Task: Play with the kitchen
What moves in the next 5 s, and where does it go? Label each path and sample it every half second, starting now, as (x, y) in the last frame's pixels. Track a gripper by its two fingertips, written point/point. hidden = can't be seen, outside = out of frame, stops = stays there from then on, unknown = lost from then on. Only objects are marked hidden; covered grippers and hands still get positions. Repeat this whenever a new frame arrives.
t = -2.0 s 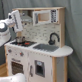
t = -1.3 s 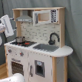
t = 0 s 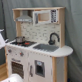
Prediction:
white robot gripper: (3, 30)/(8, 39) (3, 36)/(8, 43) (3, 41)/(8, 47) (4, 47)/(9, 52) (5, 50)/(10, 54) (7, 52)/(12, 56) (8, 53)/(13, 56) (10, 53)/(16, 56) (12, 54)/(18, 56) (14, 54)/(21, 56) (17, 54)/(24, 56)

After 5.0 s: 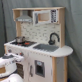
white robot gripper: (17, 54)/(24, 56) (18, 54)/(25, 56) (19, 53)/(25, 55) (20, 53)/(25, 55) (20, 53)/(23, 54) (20, 53)/(23, 54) (20, 53)/(23, 55) (20, 53)/(23, 55) (20, 52)/(23, 55) stops

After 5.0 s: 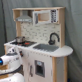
white robot gripper: (21, 52)/(22, 56) (21, 52)/(22, 56) (21, 51)/(22, 57) (20, 50)/(21, 58) (17, 50)/(20, 59) (13, 51)/(16, 59) (12, 52)/(14, 60) (11, 52)/(13, 60) (10, 52)/(12, 60) (13, 55)/(14, 64) (16, 59)/(16, 68)

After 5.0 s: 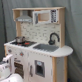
white oven door with gray handle: (18, 69) (18, 69) (18, 69) (16, 70) (15, 70) (14, 71) (11, 71) (9, 71) (7, 71) stops
white robot gripper: (16, 59)/(16, 68) (18, 58)/(18, 67) (18, 59)/(18, 65) (16, 60)/(16, 65) (14, 61)/(14, 64) (12, 62)/(12, 64) (9, 63)/(9, 65) (7, 63)/(7, 65) (5, 63)/(5, 66) (4, 61)/(4, 66) (3, 59)/(4, 67)

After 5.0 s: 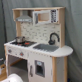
white robot gripper: (3, 59)/(4, 67) (1, 59)/(1, 67) outside outside outside outside outside (0, 39)/(1, 48) (1, 37)/(3, 46) (3, 36)/(5, 44) (5, 35)/(7, 43)

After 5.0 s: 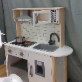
white robot gripper: (5, 35)/(7, 43) (7, 37)/(7, 44) (10, 40)/(8, 47) (13, 45)/(11, 52) (16, 50)/(14, 56) (16, 53)/(15, 58) (17, 54)/(16, 60) (17, 55)/(17, 60) (17, 55)/(17, 61) (17, 58)/(17, 63) (18, 62)/(18, 68)

